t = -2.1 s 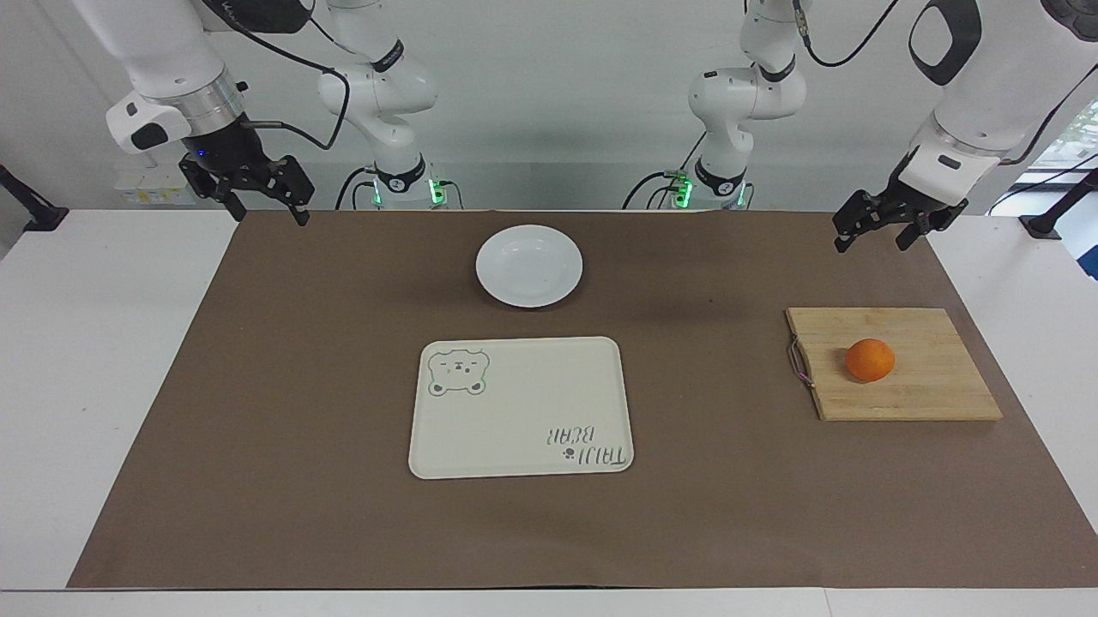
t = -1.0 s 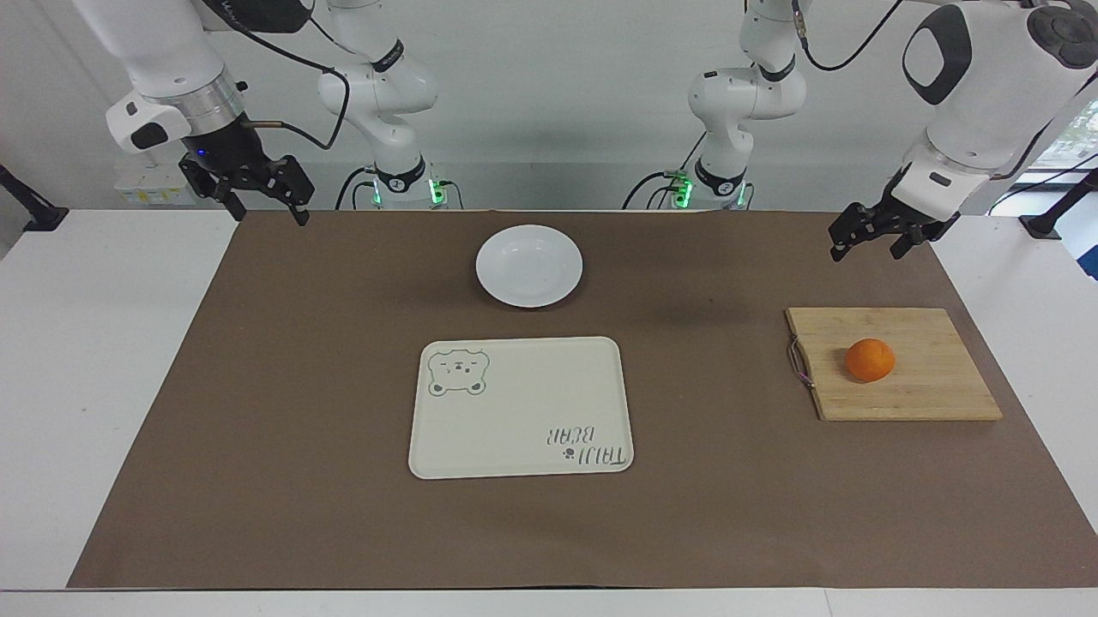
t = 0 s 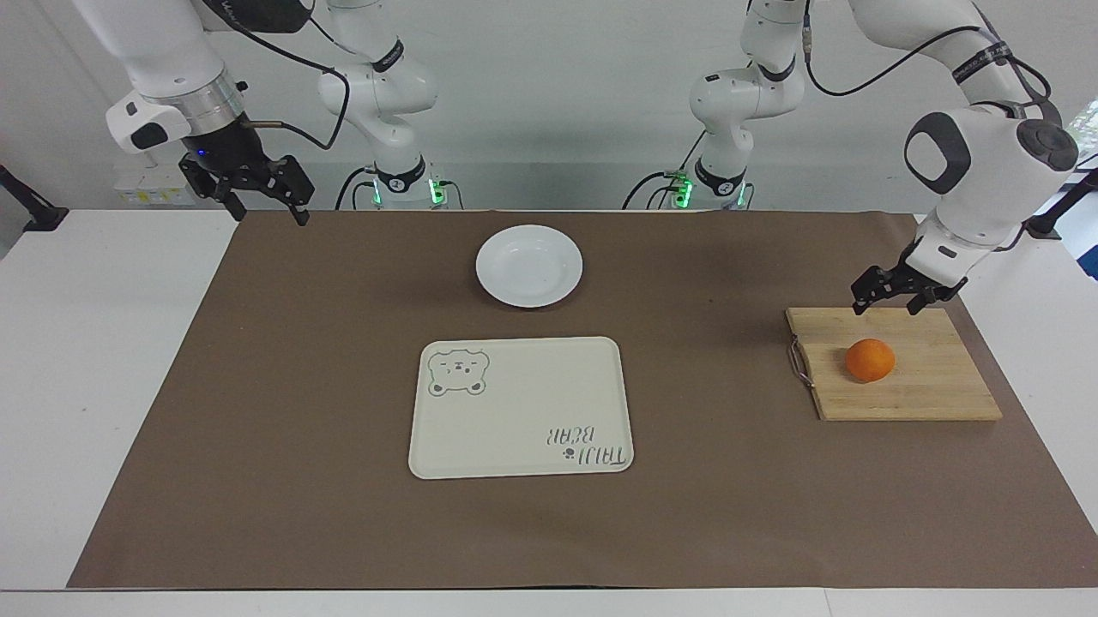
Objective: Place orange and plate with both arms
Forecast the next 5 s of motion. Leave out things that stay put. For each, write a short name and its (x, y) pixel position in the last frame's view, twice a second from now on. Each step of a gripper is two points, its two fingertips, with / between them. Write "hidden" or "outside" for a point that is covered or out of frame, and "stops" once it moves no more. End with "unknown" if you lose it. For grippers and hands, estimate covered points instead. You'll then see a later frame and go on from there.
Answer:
orange: (870, 360) (870, 360) (870, 360) (870, 360) (875, 360) (886, 356) (881, 332) (871, 273) (819, 262) (750, 257) (681, 257)
robot's left gripper: (861, 311)/(912, 309) (860, 341)/(908, 340) (851, 357)/(897, 356) (845, 363)/(888, 362) (850, 365)/(886, 365) (860, 358)/(899, 360) (843, 326)/(884, 323) (846, 272)/(888, 266) (793, 268)/(835, 265) (700, 261)/(742, 259) (608, 260)/(647, 256)

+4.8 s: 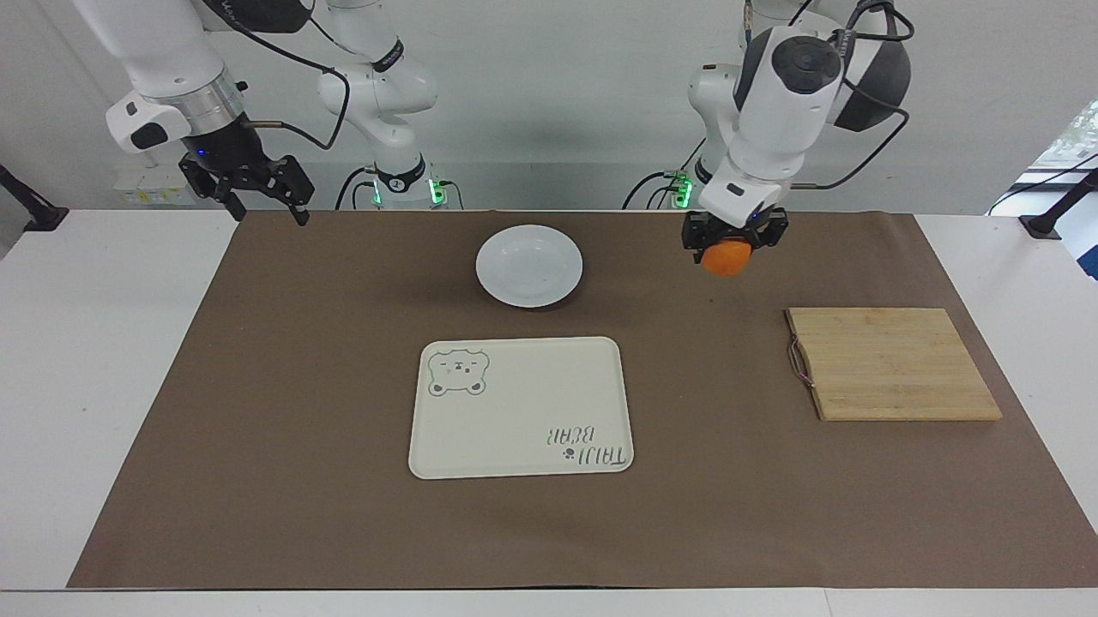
orange: (726, 255) (619, 259) (568, 257) (558, 255) (540, 263) stops
robot's left gripper: (640, 258)/(680, 255) (570, 267)/(605, 262) (543, 263)/(576, 259) (536, 264)/(568, 260) (516, 271)/(551, 267) (515, 269)/(555, 263) (571, 272)/(616, 264) (673, 283)/(724, 279) (781, 293)/(835, 291) (837, 277)/(891, 272) (837, 242)/(893, 238)
robot's right gripper: (243, 216)/(302, 221) (243, 216)/(302, 221) (244, 216)/(303, 221) (247, 219)/(307, 222) (249, 220)/(309, 222) (276, 228)/(332, 223) (331, 232)/(377, 218) (385, 248)/(419, 228) (416, 258)/(445, 240) (454, 269)/(481, 254) (474, 278)/(499, 262)

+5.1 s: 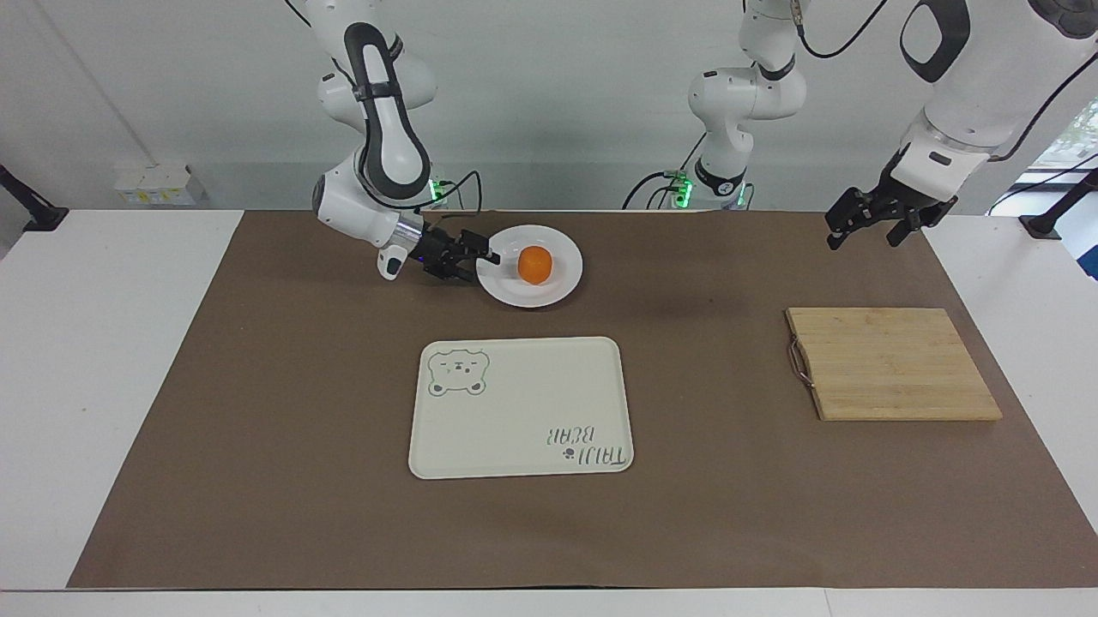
orange: (535, 266) (536, 265) (539, 266) (546, 277) (567, 274) (580, 275) (585, 279) (585, 281) (559, 394) (562, 401) (547, 411)
white plate: (528, 266) (529, 266) (534, 266) (537, 268) (544, 273) (551, 274) (556, 277) (554, 281) (536, 380) (536, 391) (532, 394)
robot's right gripper: (474, 278)/(498, 263) (485, 275)/(508, 261) (495, 272)/(503, 267) (500, 272)/(501, 271) (504, 277)/(506, 276) (508, 276)/(510, 274) (510, 283)/(512, 282) (500, 324)/(501, 323) (490, 386)/(492, 385) (491, 391)/(492, 391) (485, 393)/(490, 391)

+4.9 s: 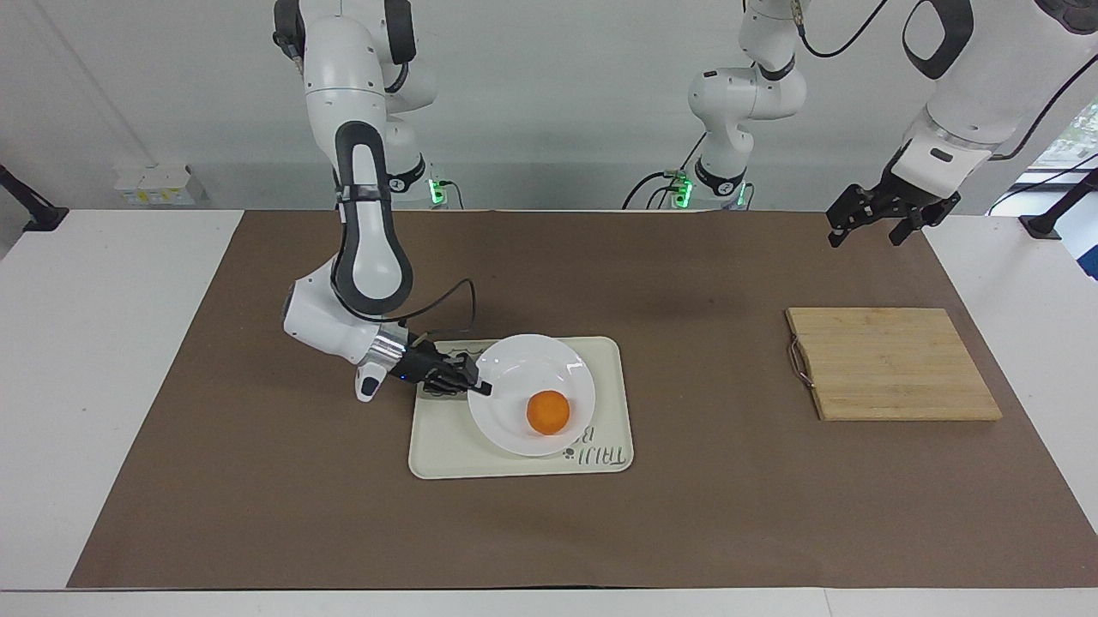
robot's right gripper: (487, 393)/(490, 392) (455, 396)/(482, 382) (399, 387)/(445, 372) (339, 349)/(390, 339) (294, 306)/(343, 310) (247, 286)/(299, 291) (226, 197)/(288, 200) (240, 207)/(303, 209) stops

